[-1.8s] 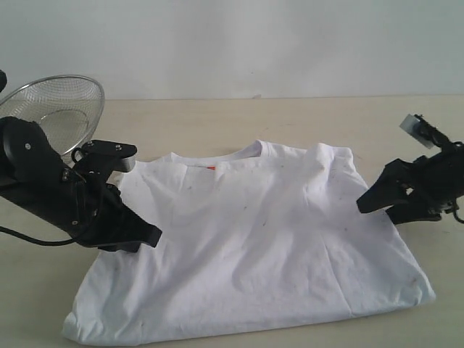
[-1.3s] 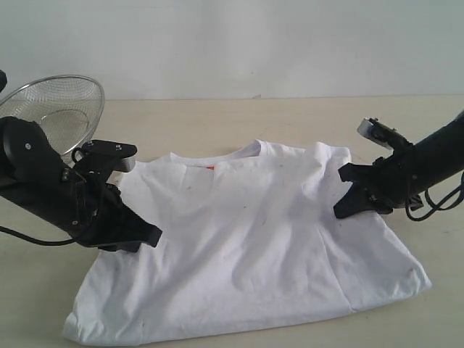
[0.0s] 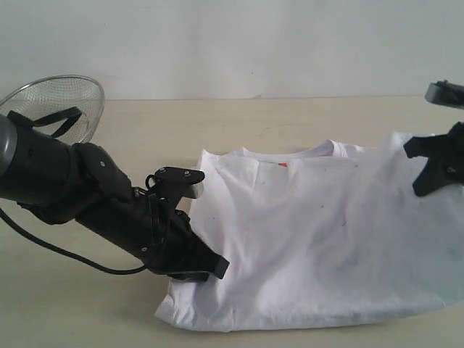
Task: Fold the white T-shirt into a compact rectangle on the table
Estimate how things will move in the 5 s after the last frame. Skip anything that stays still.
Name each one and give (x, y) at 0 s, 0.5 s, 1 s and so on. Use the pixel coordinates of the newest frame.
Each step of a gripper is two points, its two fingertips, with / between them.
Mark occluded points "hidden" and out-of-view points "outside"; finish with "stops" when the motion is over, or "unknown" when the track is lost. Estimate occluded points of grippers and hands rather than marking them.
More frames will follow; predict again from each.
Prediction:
white T-shirt: (323, 237) (295, 241) (275, 243) (266, 244) (257, 245) (253, 245) stops
robot's left gripper: (206, 276)/(209, 277) (206, 275)/(209, 276) (206, 275)/(209, 276) (207, 271)/(209, 272) (201, 225)/(204, 226) (168, 222)/(171, 223) (167, 215)/(170, 216) (167, 211)/(169, 212) (166, 207)/(168, 209) (166, 207)/(168, 209) (165, 201)/(168, 202)
robot's right gripper: (417, 195)/(418, 195) (313, 174)/(314, 174) (267, 170)/(268, 170) (246, 188)/(246, 188) (229, 189)/(230, 189) (220, 206)/(220, 207) (181, 206)/(241, 206) (275, 161)/(276, 160) (344, 214)/(344, 214) (305, 240)/(305, 240) (205, 291)/(205, 291)

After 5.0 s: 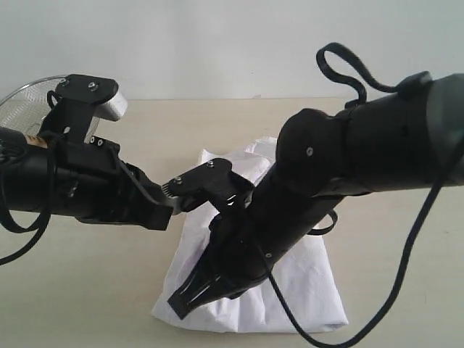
robot's left gripper: (165, 201)/(168, 202) (168, 206)/(171, 207) (262, 215)/(264, 217) (279, 204)/(281, 206) (254, 199)/(256, 201) (166, 169)/(168, 170) (204, 231)/(206, 232) (181, 280)/(183, 281) (167, 168)/(170, 169) (81, 180)/(83, 180) (138, 196)/(140, 196)
robot's right gripper: (205, 291)/(205, 291) (291, 190)/(291, 190) (323, 199)/(323, 199) (369, 185)/(369, 185) (367, 186)/(367, 186) (298, 205)/(298, 205) (295, 197)/(295, 197) (301, 197)/(301, 197) (357, 154)/(358, 154) (317, 167)/(317, 167) (293, 171)/(322, 175)

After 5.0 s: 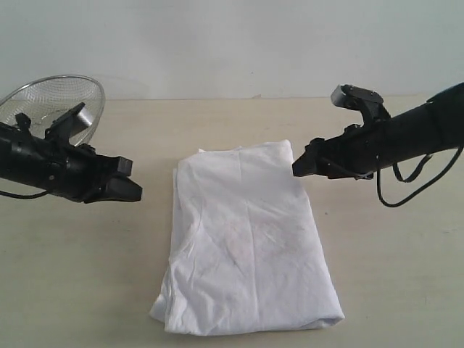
white T-shirt: (248, 244) (248, 244) (274, 204) (293, 158) (299, 147) stops
robot's left gripper: (138, 196)/(140, 196) (161, 180)/(163, 180) (162, 179)/(163, 179) (159, 178)/(161, 178) (161, 179)/(163, 179) (138, 130)/(140, 130) (43, 128)/(46, 128) (2, 194)/(5, 194) stops
robot's right gripper: (293, 171)/(322, 175) (280, 187)/(308, 188) (289, 168)/(292, 167) (312, 110)/(315, 111) (325, 108)/(327, 108) (341, 91)/(341, 91) (365, 34)/(365, 34) (372, 188)/(372, 188) (380, 250)/(380, 250) (391, 218)/(391, 218) outside

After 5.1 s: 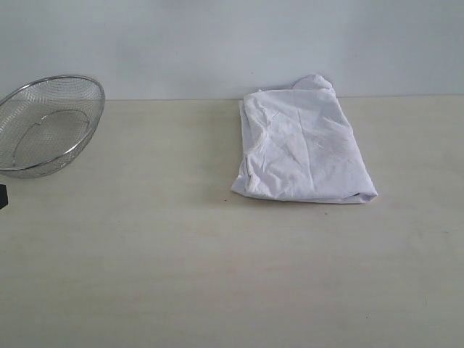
robot's left gripper: (1, 197)/(5, 197) (1, 197)/(4, 197) (1, 197)/(4, 197) (1, 197)/(4, 197) (1, 196)/(4, 197) (1, 196)/(4, 197) outside outside outside outside outside

